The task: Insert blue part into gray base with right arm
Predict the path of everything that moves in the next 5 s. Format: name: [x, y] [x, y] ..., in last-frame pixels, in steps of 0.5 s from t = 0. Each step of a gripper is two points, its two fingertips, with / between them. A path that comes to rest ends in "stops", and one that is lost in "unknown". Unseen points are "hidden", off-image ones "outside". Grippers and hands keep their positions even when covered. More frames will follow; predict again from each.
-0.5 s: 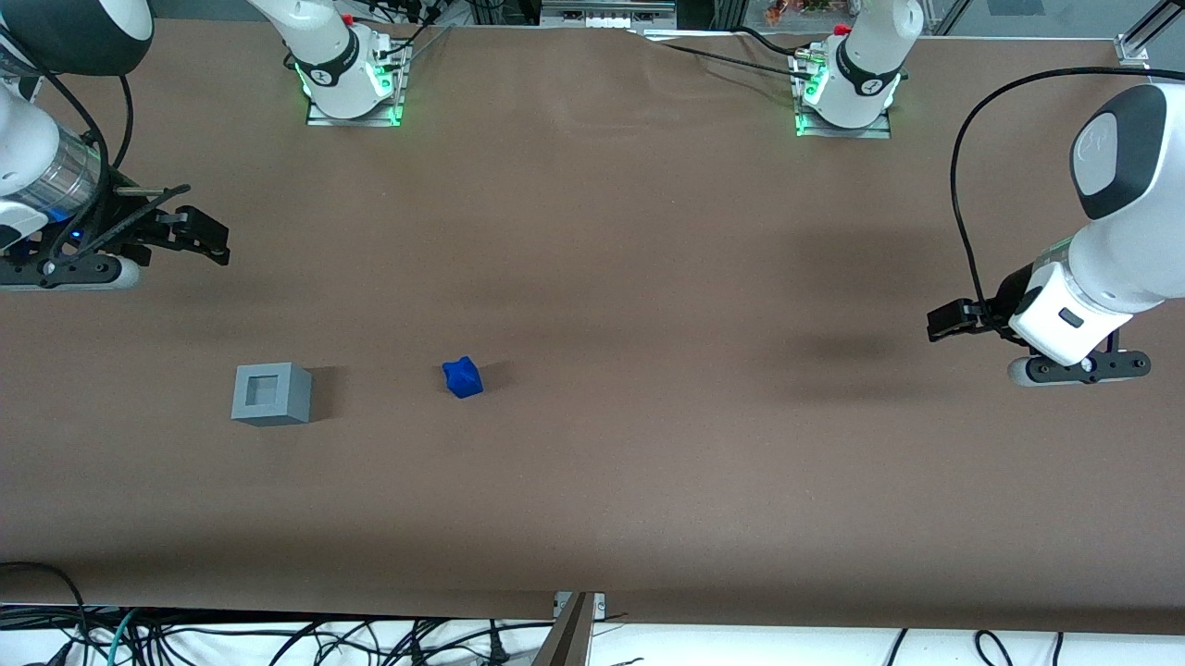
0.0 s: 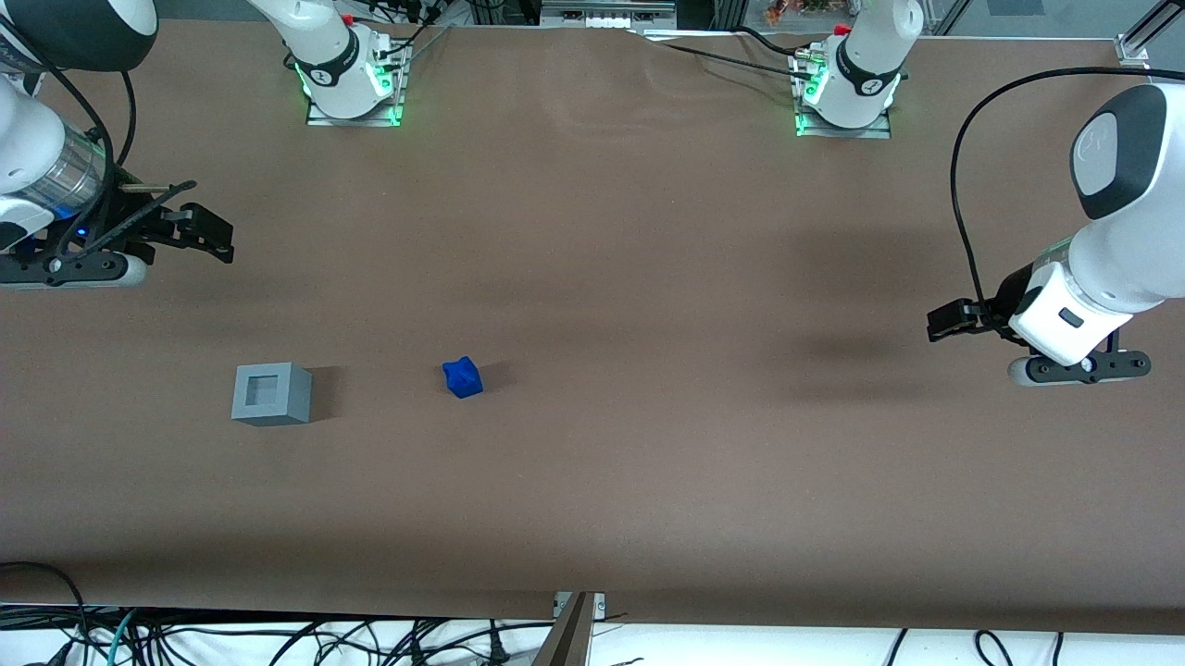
gripper: [154, 258]/[226, 256] [150, 259]/[222, 257] [149, 260]/[222, 257] [149, 260]/[222, 257] [149, 260]/[222, 256] [180, 264]/[252, 256] [361, 353]/[418, 337] [445, 385]/[494, 366] [434, 391]/[482, 373] [446, 387]/[479, 375] [369, 398]/[398, 392]

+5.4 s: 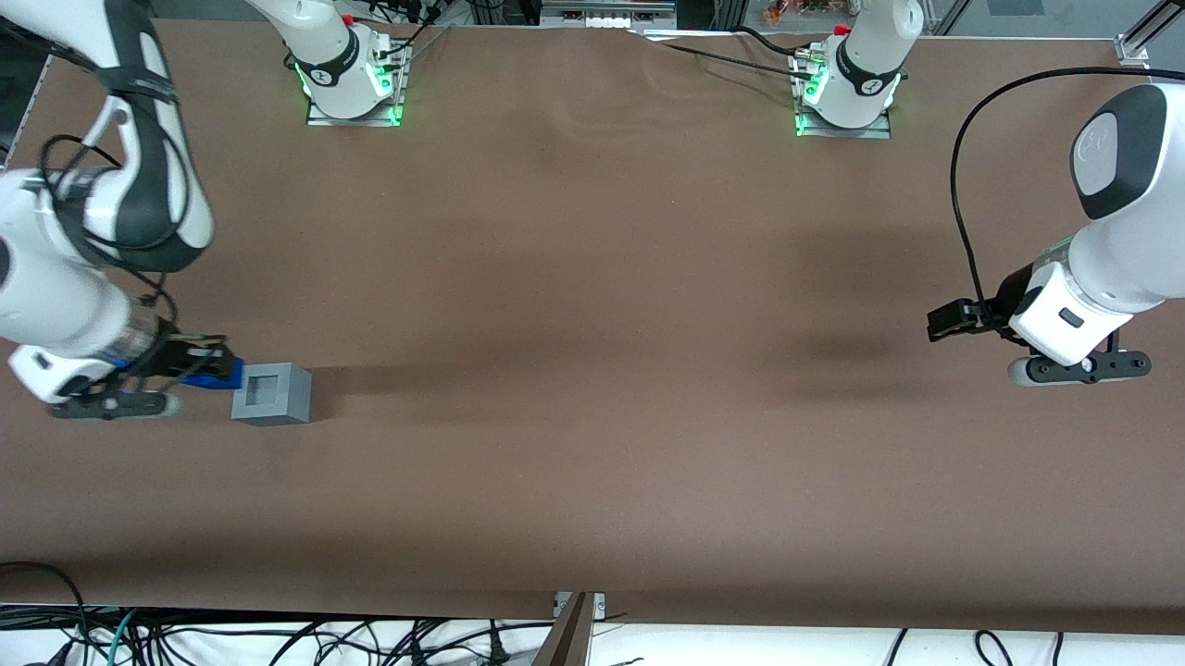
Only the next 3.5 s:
blue part: [222, 374] [222, 371] [236, 382] [252, 386] [257, 387] stops
gripper: [184, 375]/[218, 375] [188, 372]/[219, 373] [206, 390]/[237, 388] [225, 391]/[255, 386] [229, 390]/[259, 385] [231, 392]/[261, 388] stops

